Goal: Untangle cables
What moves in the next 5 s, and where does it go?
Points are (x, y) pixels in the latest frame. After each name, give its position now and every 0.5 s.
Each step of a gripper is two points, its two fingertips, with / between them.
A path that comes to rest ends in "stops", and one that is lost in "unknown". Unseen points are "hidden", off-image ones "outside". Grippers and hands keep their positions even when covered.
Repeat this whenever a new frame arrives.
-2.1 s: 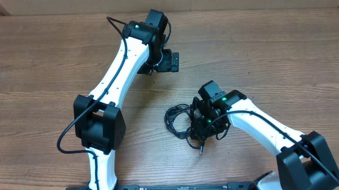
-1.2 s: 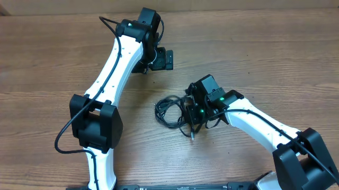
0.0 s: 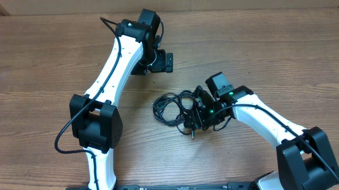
tangled black cable bundle: (175, 110) (175, 110) (174, 110) (173, 111) (169, 105) (174, 99) (179, 92) (183, 90) (185, 91) stops
robot's left gripper: (145, 73)/(170, 71) (145, 73)/(170, 71) (145, 73)/(170, 71) (145, 73)/(170, 71) (145, 73)/(170, 71) (145, 74)/(170, 71) (145, 75)/(170, 73) (145, 76)/(170, 74) (145, 76)/(170, 74) (149, 78)/(173, 76) (167, 82)/(190, 89)
robot's right gripper: (186, 126)/(197, 123) (191, 132)/(196, 130) (188, 130)/(192, 128) (187, 130)/(187, 130) (183, 121)/(183, 121) (189, 110)/(189, 110) (199, 105)/(199, 105) (202, 106)/(202, 106) (206, 110)/(206, 110) stops

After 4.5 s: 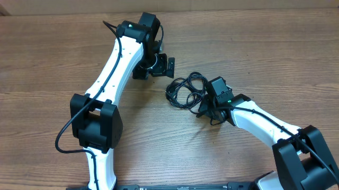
tangled black cable bundle: (187, 91) (186, 90) (184, 89) (183, 88) (183, 87) (183, 86) stops
robot's left gripper: (149, 78)/(173, 76) (167, 82)/(190, 89) (164, 79)/(186, 90) (165, 86)/(186, 96) (171, 89)/(190, 100) (172, 87)/(191, 98) (171, 83)/(191, 95) (173, 88)/(192, 100) (174, 85)/(193, 95) (173, 82)/(192, 93) (171, 82)/(191, 92)
robot's right gripper: (206, 110)/(206, 110) (206, 110)/(206, 110) (201, 107)/(201, 107) (198, 103)/(198, 103) (199, 100)/(199, 100) (197, 97)/(197, 97) (196, 95)/(196, 95) (196, 95)/(196, 95) (197, 95)/(197, 95) (195, 93)/(195, 93) (193, 93)/(193, 93)

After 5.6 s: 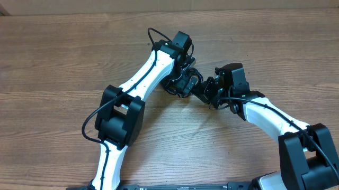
tangled black cable bundle: (182, 83) (180, 84) (179, 85) (179, 84) (180, 84) (180, 84) (180, 84) (180, 84) (179, 86) (178, 87) (180, 90)
robot's left gripper: (170, 81)/(190, 91) (165, 84)/(186, 93) (161, 77)/(183, 84) (166, 85)/(187, 92) (169, 79)/(188, 89) (172, 86)/(191, 96) (170, 84)/(189, 95) (170, 85)/(189, 95) (167, 91)/(187, 100) (169, 86)/(188, 97) (156, 81)/(177, 89)
robot's right gripper: (191, 91)/(191, 91) (190, 92)/(190, 92) (192, 94)/(192, 94) (192, 93)/(192, 93) (195, 90)/(195, 90) (195, 90)/(195, 90) (195, 90)/(195, 90) (193, 89)/(193, 89) (192, 90)/(192, 90) (192, 89)/(192, 89) (196, 100)/(196, 100)

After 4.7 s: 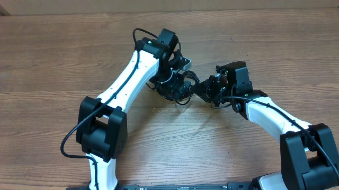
tangled black cable bundle: (178, 88) (181, 91) (184, 94) (184, 94) (184, 94) (184, 94) (183, 94) (186, 96) (199, 101) (199, 94) (193, 84)
robot's left gripper: (166, 85)/(185, 95) (154, 81)/(175, 87) stops
robot's right gripper: (192, 90)/(192, 90) (200, 106)/(200, 106) (196, 103)/(214, 116) (187, 109)/(202, 119) (191, 111)/(200, 118) (195, 113)/(204, 122) (192, 112)/(197, 117) (195, 121)/(195, 121) (213, 117)/(213, 117) (205, 80)/(205, 80) (202, 75)/(202, 75)

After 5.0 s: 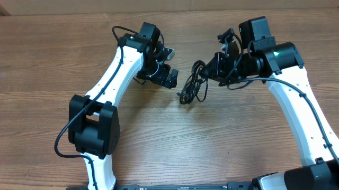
tangled black cable bundle: (193, 84) (210, 106) (220, 109) (220, 109) (220, 109) (220, 109) (218, 111) (214, 111) (211, 94) (210, 91) (213, 95)
robot's right gripper: (202, 75)/(202, 75) (226, 91)/(226, 91) (220, 84)/(244, 87) (217, 84)/(244, 87) (206, 93)/(225, 96) (204, 95)/(218, 99) (204, 96)/(216, 100) (209, 100)/(209, 100) (214, 73)/(214, 73) (214, 72)/(214, 72) (216, 74)/(216, 74)

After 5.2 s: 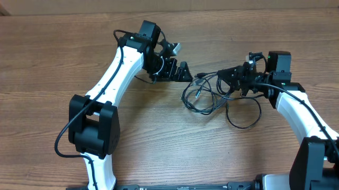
tangled black cable bundle: (215, 97) (212, 86) (206, 81) (204, 80) (216, 89) (216, 85) (216, 85) (216, 85) (216, 85) stops
robot's left gripper: (172, 80)/(191, 79) (174, 81)/(192, 81) (142, 84)/(166, 85) (148, 85)/(172, 86) (151, 85)/(174, 86) stops
robot's right gripper: (218, 75)/(218, 75) (219, 64)/(219, 64) (219, 59)/(219, 59) (220, 58)/(220, 58) (227, 70)/(228, 76) (231, 71)/(238, 87) (236, 64)/(255, 71) (235, 73)/(255, 71) (230, 75)/(249, 71) (226, 78)/(238, 75) (233, 80)/(233, 79)

